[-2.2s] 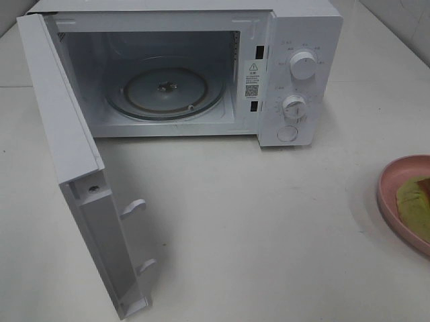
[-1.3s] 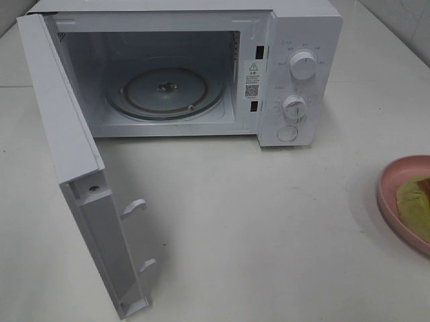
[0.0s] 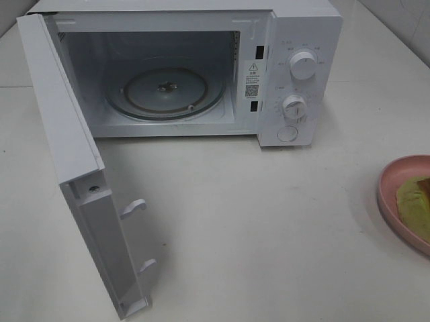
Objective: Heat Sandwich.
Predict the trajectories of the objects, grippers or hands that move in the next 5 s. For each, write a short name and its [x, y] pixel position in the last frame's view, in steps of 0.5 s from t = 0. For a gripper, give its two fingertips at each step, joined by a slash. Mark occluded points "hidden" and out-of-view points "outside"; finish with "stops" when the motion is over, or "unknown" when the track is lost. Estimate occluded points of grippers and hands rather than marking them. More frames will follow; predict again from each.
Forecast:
white microwave door: [79, 156] [79, 156] [79, 156] [79, 156] [79, 156] [79, 156] [79, 156] [97, 145] [140, 118] [147, 104] [154, 91]
black robot gripper: outside outside outside outside outside outside outside [48, 107]/[52, 147] [93, 111]/[100, 150] [125, 93]/[138, 127] [157, 75]/[176, 104]

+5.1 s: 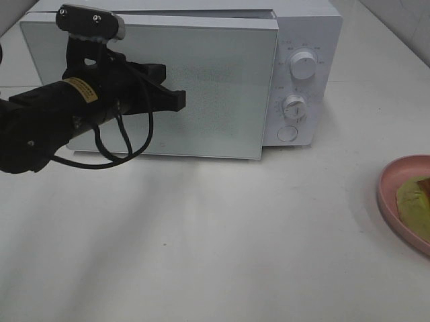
black robot gripper: [164, 72]/[183, 100] [197, 70]/[219, 96] [224, 72]/[248, 96] [233, 71]/[257, 94] [233, 72]/[257, 95] [233, 73]/[257, 96] [226, 82]/[250, 105] [218, 105]/[239, 127] [209, 142]/[222, 165] [148, 158]/[156, 191] [72, 159]/[79, 201]

